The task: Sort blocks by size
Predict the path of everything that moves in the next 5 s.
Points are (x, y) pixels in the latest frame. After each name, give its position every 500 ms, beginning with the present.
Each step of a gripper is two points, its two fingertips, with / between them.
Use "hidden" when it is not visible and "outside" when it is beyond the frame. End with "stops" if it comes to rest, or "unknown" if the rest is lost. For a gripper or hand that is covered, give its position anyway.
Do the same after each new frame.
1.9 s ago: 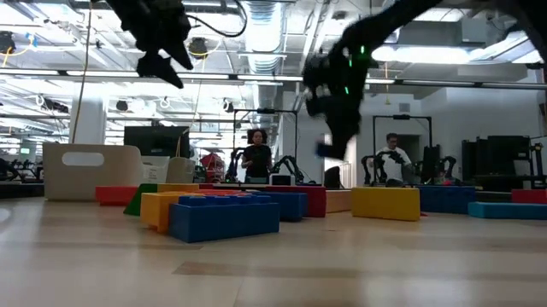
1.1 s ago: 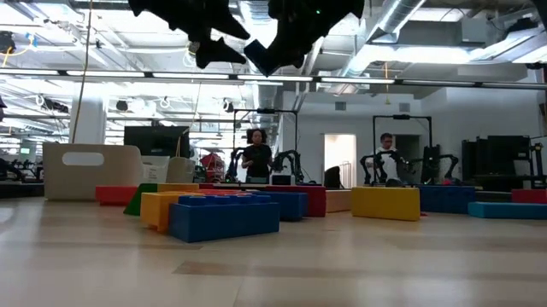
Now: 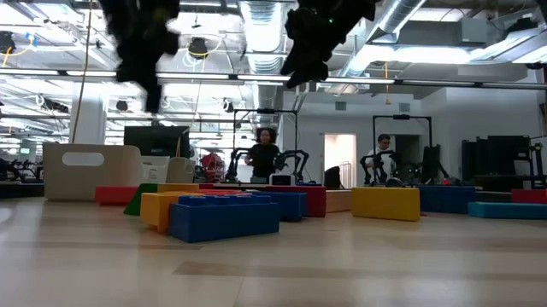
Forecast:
long blue studded brick: (445, 200) (445, 200) (445, 200) (445, 200) (445, 200) (445, 200) (445, 200) (445, 200) (445, 200) (445, 200) (419, 173)
robot's left gripper: (153, 103)/(155, 99) (108, 152)/(117, 150) (109, 152)/(117, 150) (109, 152)/(117, 150) (109, 152)/(117, 150) (115, 152)/(123, 149) (146, 147)/(157, 142) (162, 141)/(176, 135) (236, 52)/(241, 37) (245, 28)/(249, 8) (235, 23)/(242, 4)
robot's right gripper: (282, 73)/(288, 86) (279, 72)/(285, 85) (293, 96)/(297, 107) (295, 97)/(300, 109) (359, 156)/(369, 166) (414, 159)/(421, 161) (436, 158)/(437, 162) (442, 147)/(441, 152) (430, 164)/(427, 167) (445, 197)/(439, 199) (454, 212)/(447, 211)

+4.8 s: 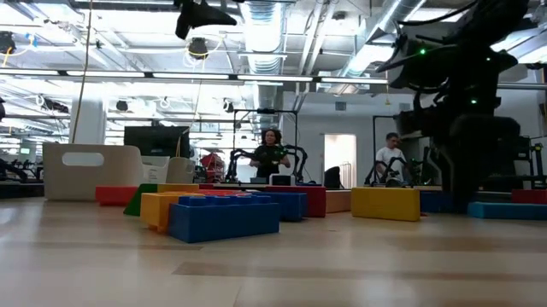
long blue studded brick: (444, 201) (381, 130) (335, 77) (325, 65) (331, 72) (332, 70) (322, 59) (315, 53) (302, 56) (237, 87) (148, 115)
robot's left gripper: (237, 22)/(244, 3) (230, 46)/(237, 29) (266, 62)/(278, 41) (304, 61)/(318, 37) (309, 73)/(324, 51) (299, 73)/(315, 52) (304, 71)/(319, 48) (309, 63)/(321, 43) (309, 64)/(315, 55) (232, 91)/(238, 87) (135, 124)/(146, 127)
robot's right gripper: (458, 212)/(450, 212) (414, 167)/(410, 171) (327, 71)/(329, 78) (332, 75)/(333, 82) (333, 75)/(334, 81) (339, 79)/(339, 84) (329, 70)/(330, 76) (318, 58)/(320, 65) (321, 55)/(323, 66) (349, 61)/(350, 72) (352, 79)/(355, 89)

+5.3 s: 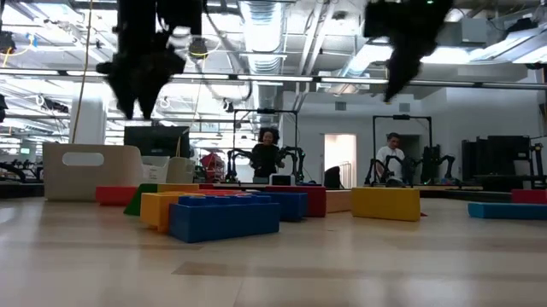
small dark red block: (207, 191) (207, 191) (207, 191) (207, 191) (209, 185) (216, 169) (223, 154) (191, 132) hidden hidden hidden
robot's left gripper: (131, 117)/(146, 118) (198, 121)/(214, 108) (196, 164)/(209, 163) (199, 176)/(210, 177) (196, 187)/(201, 187) (192, 201)/(196, 202) (220, 165)/(223, 165) (190, 125)/(195, 126) (166, 140)/(174, 143) (199, 138)/(207, 136) (216, 100)/(226, 93)
robot's right gripper: (390, 93)/(387, 102) (376, 91)/(374, 103) (372, 88)/(370, 101) (374, 80)/(371, 95) (368, 78)/(367, 93) (365, 78)/(364, 93) (361, 80)/(362, 95) (345, 72)/(350, 88) (336, 73)/(347, 89) (336, 86)/(347, 99) (339, 147)/(348, 156)

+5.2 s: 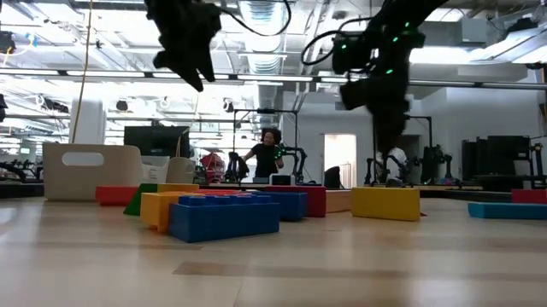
red arch block: (530, 199) (530, 199) (531, 199) (531, 199) (510, 188) (421, 136) (332, 83) (294, 57) (289, 52) (268, 59) hidden
robot's left gripper: (202, 90)/(212, 83) (211, 82)/(221, 75) (210, 83)/(219, 76) (210, 84)/(218, 79) (211, 78)/(220, 72) (240, 68)/(248, 59) (269, 50)/(275, 48) (291, 58)/(302, 57) (292, 59)/(297, 59) (272, 68)/(276, 67) (164, 134)/(168, 132)
robot's right gripper: (382, 152)/(387, 159) (503, 164)/(509, 170) (524, 185)/(523, 187) (524, 200)/(525, 199) (494, 191)/(494, 191) (349, 115)/(351, 117) (297, 47)/(298, 52) (290, 34)/(291, 39) (287, 28)/(288, 35) (286, 22)/(289, 43) (288, 33)/(294, 54)

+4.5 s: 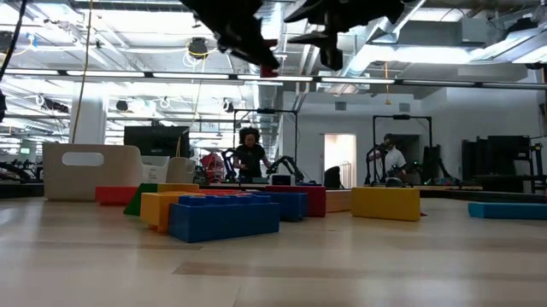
red studded brick: (117, 195) (117, 195) (117, 195) (117, 195) (117, 195) (110, 194) (97, 194) (91, 194) (91, 194) (89, 196) (96, 198)
robot's left gripper: (272, 68)/(276, 67) (164, 134)/(168, 132) (118, 143)/(130, 141) (175, 104)/(177, 91) (152, 144)/(134, 139) (146, 179)/(116, 181) (130, 191)/(111, 192) (124, 145)/(99, 139) (96, 163)/(49, 153) (104, 190)/(69, 189) (117, 185)/(107, 185)
robot's right gripper: (286, 22)/(289, 43) (288, 33)/(294, 54) (303, 40)/(309, 62) (404, 109)/(394, 124) (397, 103)/(387, 119) (407, 100)/(396, 117) (404, 100)/(394, 117) (398, 98)/(388, 114) (386, 92)/(379, 110) stops

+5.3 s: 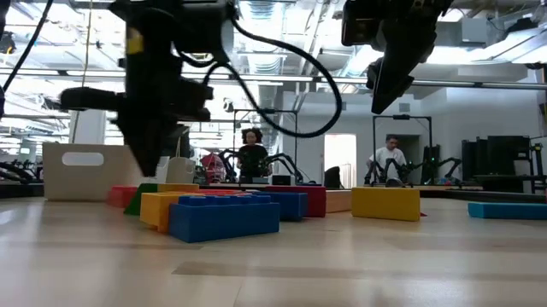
red studded brick: (126, 197) (126, 197) (122, 197) (139, 184) (168, 161) (145, 149) hidden hidden hidden hidden hidden
robot's left gripper: (147, 174)/(147, 174) (140, 155)/(130, 152) (130, 184)/(87, 179) (131, 197)/(105, 198) (174, 162)/(166, 161) (145, 133)/(150, 134) (143, 124)/(168, 118) (204, 119)/(222, 103) (218, 169)/(237, 164) (220, 201)/(236, 207) (229, 206)/(235, 207)
robot's right gripper: (382, 97)/(376, 114) (386, 99)/(380, 115) (385, 98)/(379, 115) (385, 98)/(379, 115) (381, 78)/(378, 95) (375, 63)/(375, 79) (368, 69)/(368, 84) (372, 66)/(368, 81) (371, 80)/(371, 92) (375, 75)/(374, 89) (375, 75)/(374, 89)

